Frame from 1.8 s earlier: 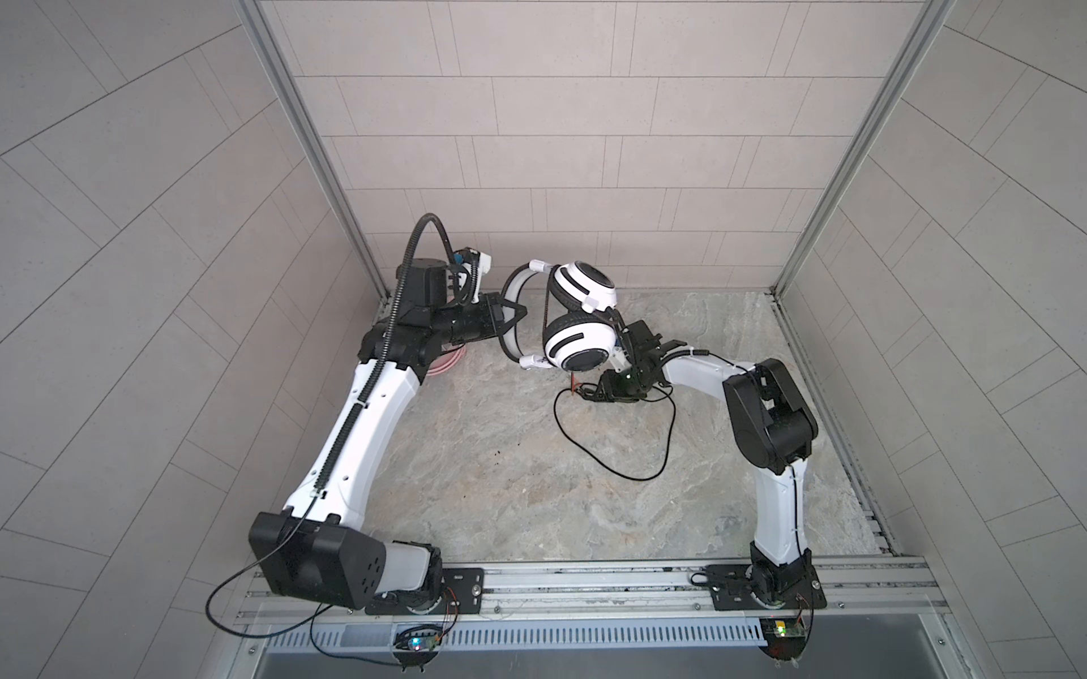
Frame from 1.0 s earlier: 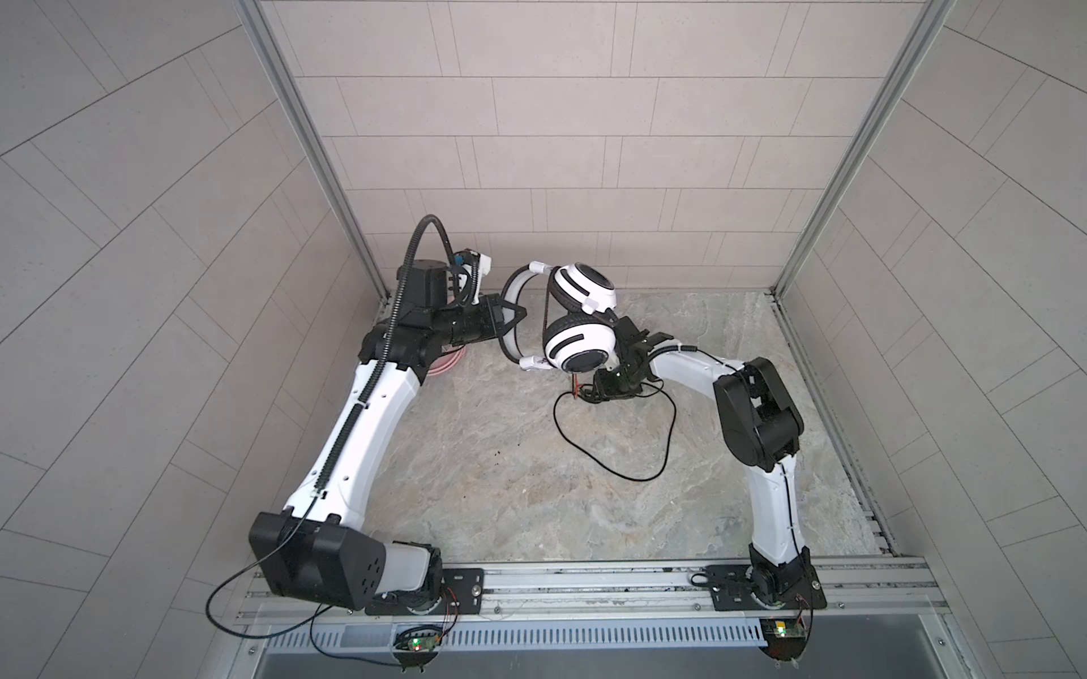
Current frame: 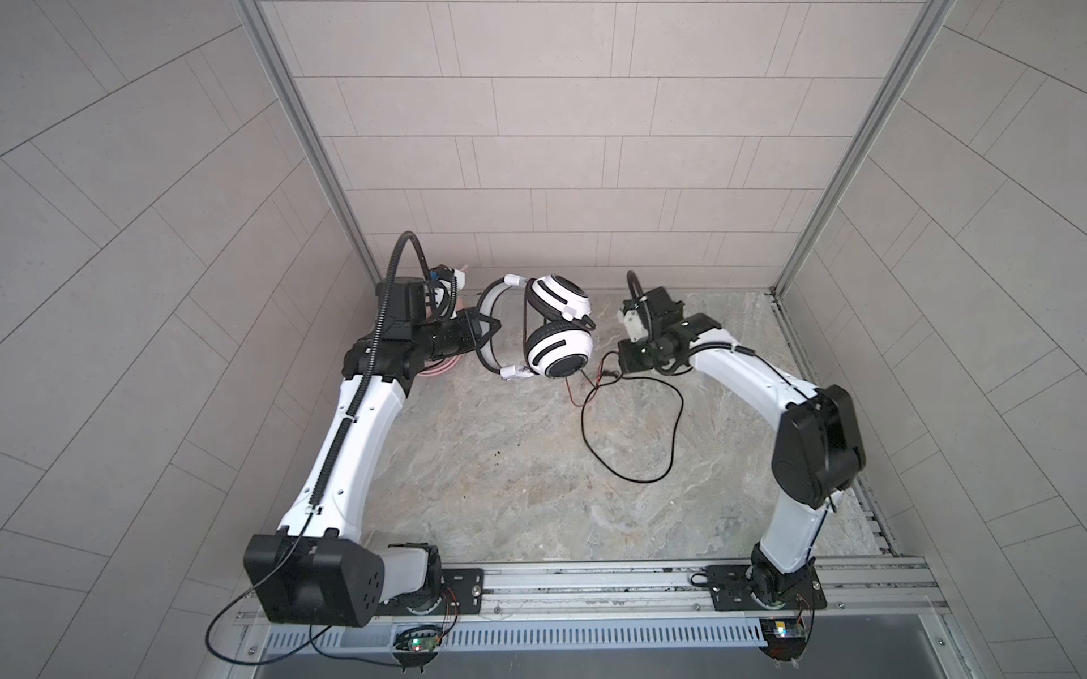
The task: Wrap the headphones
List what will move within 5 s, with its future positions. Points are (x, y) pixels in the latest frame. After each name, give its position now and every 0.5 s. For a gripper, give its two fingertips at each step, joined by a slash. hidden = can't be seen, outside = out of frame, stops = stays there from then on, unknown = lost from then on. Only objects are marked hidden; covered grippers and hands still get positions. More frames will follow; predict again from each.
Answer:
white and black wired headphones: (543, 328) (540, 325) (537, 321) (538, 328) (538, 343) (533, 350) (524, 347) stops
left gripper: (501, 323)/(498, 329) (498, 322)/(495, 329) (495, 321)/(491, 329) (498, 329)/(494, 338) (496, 345)/(493, 353) (489, 353)/(486, 362) (481, 354)/(478, 363) stops
right gripper: (618, 353)/(620, 365) (634, 335)/(635, 345) (649, 318)/(651, 325) (574, 345)/(576, 353) (593, 375)/(596, 384) (549, 396)/(552, 406) (531, 392)/(536, 401) (529, 392)/(534, 401) (526, 384)/(531, 392) (523, 378)/(529, 387) (536, 377)/(541, 386)

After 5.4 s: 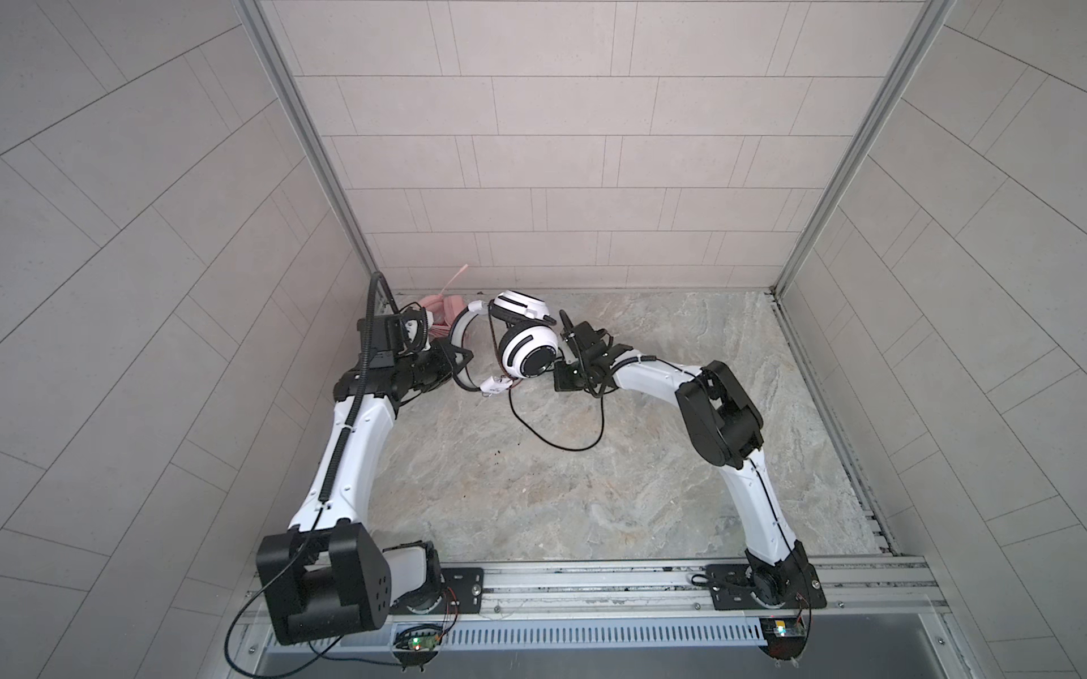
white and black wired headphones: (515, 339) (494, 348) (496, 350) (493, 350) (513, 351) (532, 362) (530, 367) (530, 368) (525, 366) (511, 354) (507, 352)
left gripper: (474, 353)/(470, 362) (450, 370)/(445, 379) (453, 372)/(448, 380) (450, 372)/(445, 380) (470, 368)/(465, 377) (489, 375)/(484, 384) (487, 382)/(482, 390) (487, 384)/(482, 392) (484, 381)/(479, 390) (475, 378)/(470, 387) (472, 377)/(467, 385)
right gripper: (554, 377)/(557, 389) (557, 328)/(560, 338) (538, 351)/(543, 360) (562, 350)/(566, 356) (617, 329)/(620, 338) (574, 373)/(579, 385) (560, 358)/(567, 368) (583, 389)/(589, 399) (559, 426)/(566, 438) (546, 421)/(552, 431) (549, 431)/(555, 441)

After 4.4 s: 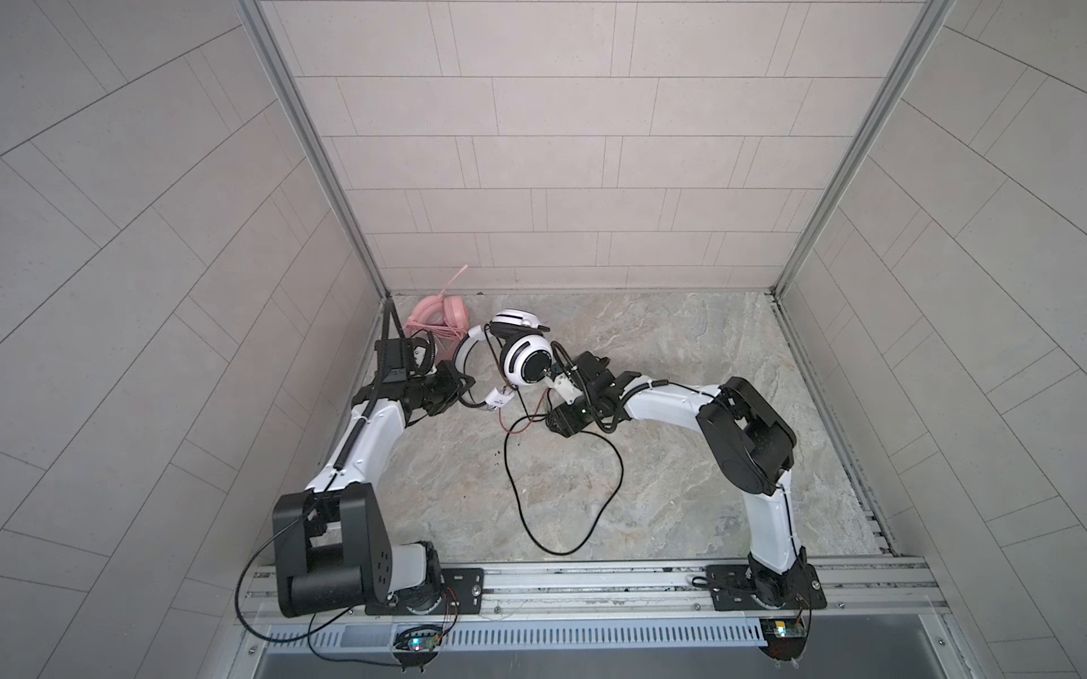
white and black wired headphones: (511, 355) (508, 353) (504, 351) (496, 328) (485, 292) (474, 256) (489, 261) (512, 261) (518, 256) (518, 258) (518, 267)
left gripper: (476, 379)/(470, 387) (473, 377)/(468, 386) (470, 376)/(465, 384) (461, 353)/(455, 362) (447, 317)/(442, 325) (433, 280)/(428, 289) (447, 286)/(442, 294) (467, 282)/(461, 290) stops
right gripper: (545, 419)/(552, 429) (548, 429)/(554, 439) (551, 439)/(556, 448) (587, 418)/(592, 426) (645, 376)/(649, 385) (703, 334)/(707, 343) (695, 347)/(699, 358) (610, 355)/(618, 369) (525, 353)/(540, 370) (523, 364)/(537, 380) (523, 367)/(535, 380)

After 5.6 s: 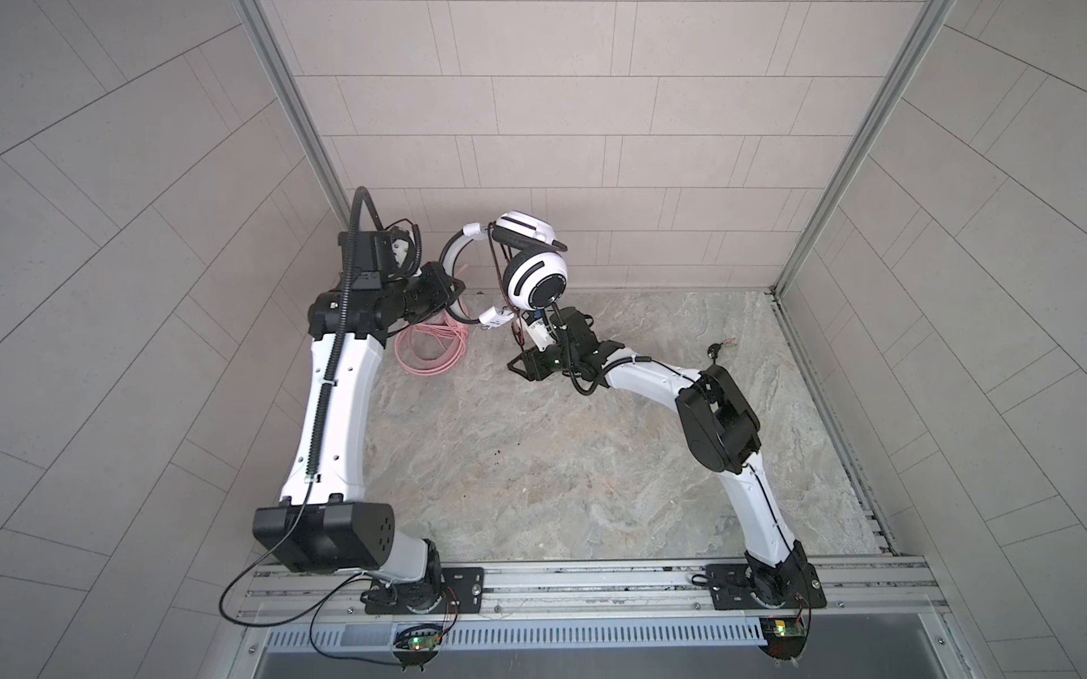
white and black wired headphones: (518, 267) (487, 243) (426, 212) (424, 214) (461, 231) (519, 269) (552, 337) (560, 398) (574, 414) (583, 415) (589, 394)
left gripper: (465, 282)/(460, 290) (440, 265)/(435, 273) (387, 248)/(382, 256) (386, 246)/(381, 255) (421, 245)/(418, 255) (478, 260)/(475, 269) (518, 312)/(510, 318) (526, 356)/(516, 364) (536, 360)/(524, 371) (544, 356)/(532, 368) (549, 339)/(537, 349)
right gripper: (508, 363)/(521, 377) (550, 390)/(557, 399) (625, 394)/(632, 401) (666, 402)/(673, 408) (704, 395)/(711, 401) (730, 347)/(737, 355) (740, 275)/(747, 282) (743, 222)/(750, 227) (748, 233)/(752, 239) (736, 266)/(739, 273) (711, 307)/(716, 313)

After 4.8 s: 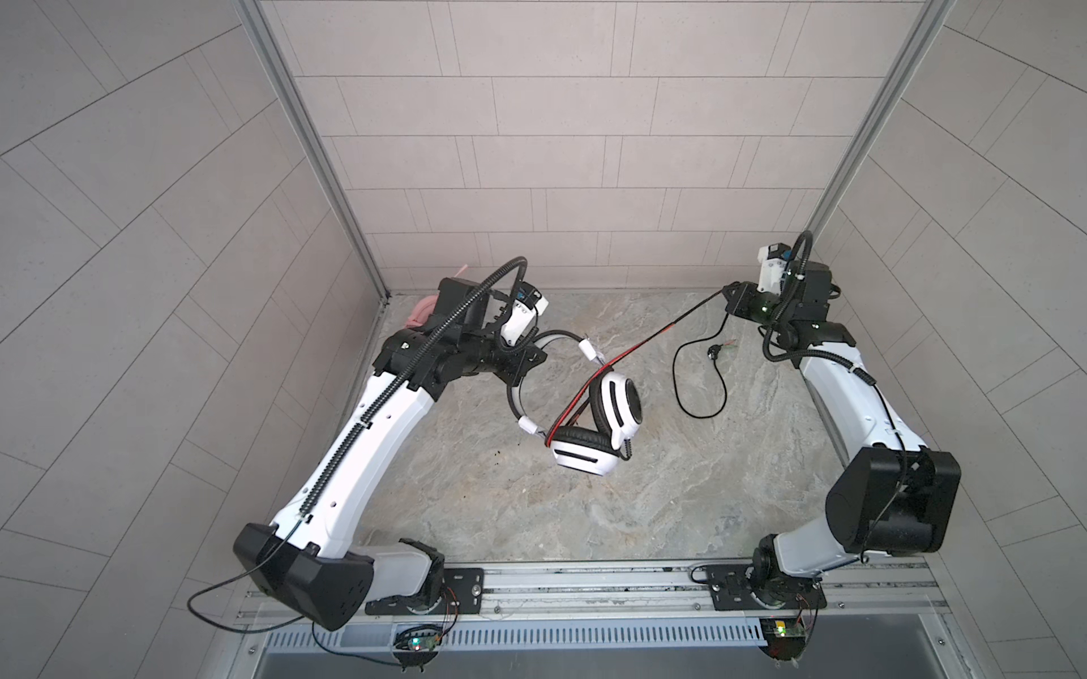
white and black wired headphones: (586, 412) (589, 365) (589, 330) (579, 306) (559, 276) (536, 245) (528, 261) (531, 289) (553, 319) (587, 382) (606, 404)
left gripper: (547, 353)/(535, 365) (549, 321)/(540, 331) (548, 299)/(543, 308) (537, 284)/(532, 293) (512, 270)/(508, 280) (481, 258)/(478, 268) (478, 275)/(473, 285) (484, 297)/(479, 308) (504, 315)/(499, 325) (547, 342)/(536, 352) (571, 349)/(559, 359)
right gripper: (724, 290)/(727, 297) (694, 316)/(699, 323) (666, 330)/(669, 341) (647, 344)/(649, 356) (633, 365)/(639, 373) (617, 392)/(624, 399) (594, 414)/(601, 421) (588, 415)/(595, 421) (606, 390)/(613, 397) (632, 350)/(639, 357) (644, 338)/(650, 345)

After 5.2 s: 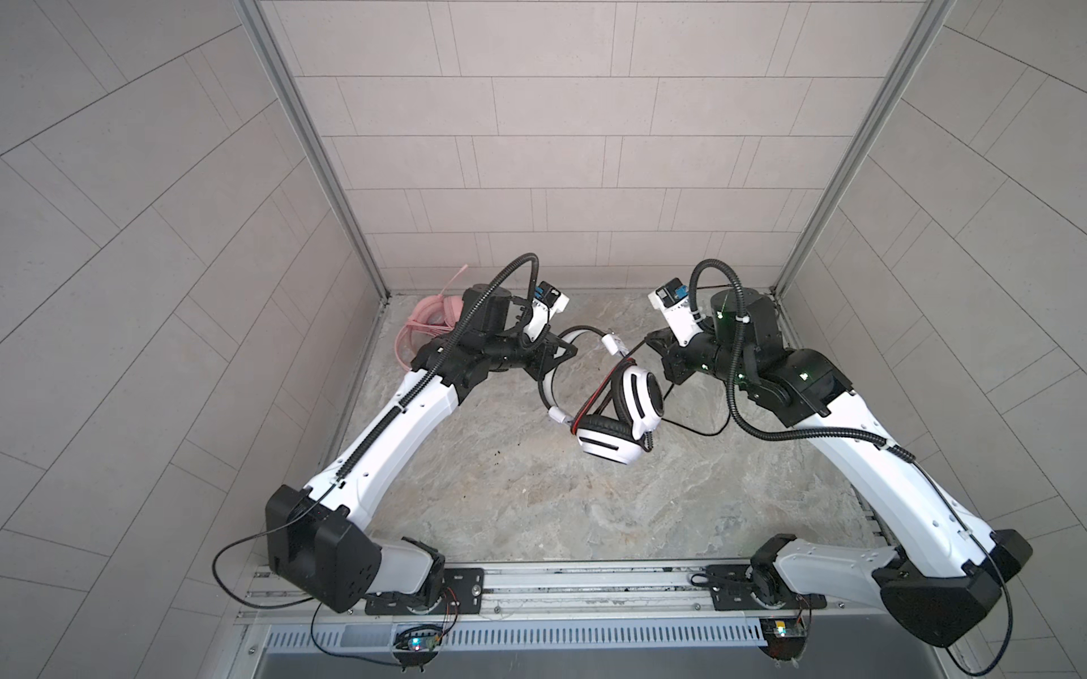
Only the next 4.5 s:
white and black wired headphones: (610, 404) (606, 401) (603, 382) (598, 344) (580, 295) (562, 260) (551, 251) (546, 268) (562, 297) (585, 350)
left gripper: (576, 348)/(564, 358) (579, 345)/(567, 355) (576, 326)/(566, 336) (571, 298)/(561, 307) (550, 269)/(542, 279) (520, 258)/(514, 269) (502, 263)/(497, 275) (500, 285)/(495, 296) (517, 307)/(512, 317) (550, 324)/(537, 340)
right gripper: (645, 339)/(652, 346) (635, 348)/(642, 355) (639, 362)/(644, 370) (630, 360)/(635, 370) (611, 369)/(618, 378) (602, 391)/(609, 399) (601, 405)/(608, 412) (605, 404)/(612, 411) (617, 388)/(623, 394) (637, 370)/(643, 377)

